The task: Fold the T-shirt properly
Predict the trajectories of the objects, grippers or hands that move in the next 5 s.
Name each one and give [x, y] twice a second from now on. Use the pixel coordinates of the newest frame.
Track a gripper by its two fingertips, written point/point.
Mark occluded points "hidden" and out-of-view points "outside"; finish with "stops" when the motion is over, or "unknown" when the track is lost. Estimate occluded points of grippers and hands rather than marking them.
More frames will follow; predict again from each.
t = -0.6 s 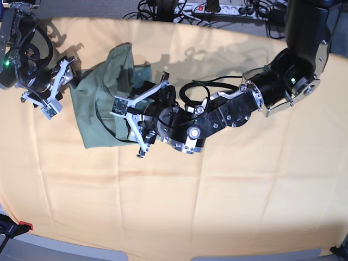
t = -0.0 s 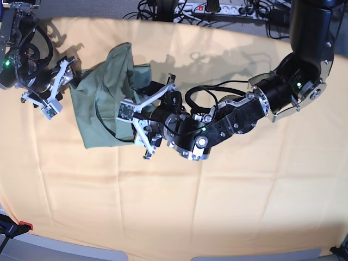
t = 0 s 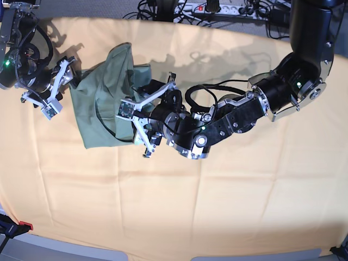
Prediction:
green T-shirt: [111, 102] [111, 102] [112, 102] [116, 102] stops
robot's left gripper: [133, 118]/[140, 93] [130, 118]/[136, 94] [134, 106]/[134, 106] [158, 107]/[158, 106] [167, 110]/[167, 109] [177, 143]/[179, 119] [180, 157]/[179, 138] [179, 157]/[178, 138] [181, 154]/[181, 153] stops
robot's right gripper: [81, 88]/[64, 100] [81, 88]/[64, 100] [81, 89]/[64, 101] [78, 91]/[61, 102] [84, 90]/[67, 103] [94, 80]/[79, 94] [86, 83]/[85, 84] [96, 68]/[84, 80] [71, 87]/[71, 87] [102, 83]/[102, 84] [123, 72]/[122, 73]

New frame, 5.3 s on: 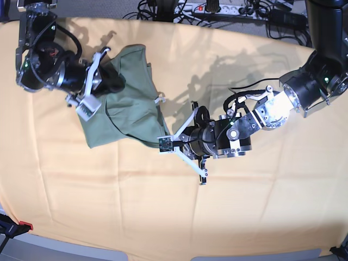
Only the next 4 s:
green T-shirt: [118, 101] [118, 101] [118, 101] [119, 102] [116, 109] [115, 123] [115, 123] [115, 123] [116, 118]
robot's left gripper: [177, 150]/[177, 150] [158, 99]/[158, 99] [119, 72]/[119, 72] [117, 67]/[117, 66] [125, 93]/[125, 93] [143, 133]/[143, 133] [170, 180]/[170, 179] [187, 201]/[187, 200] [177, 189]/[177, 189]
robot's right gripper: [123, 89]/[123, 90] [97, 133]/[96, 133] [86, 153]/[85, 154] [103, 146]/[103, 146] [94, 132]/[93, 132] [91, 115]/[90, 115] [69, 120]/[69, 120] [83, 104]/[83, 104] [90, 88]/[89, 89]

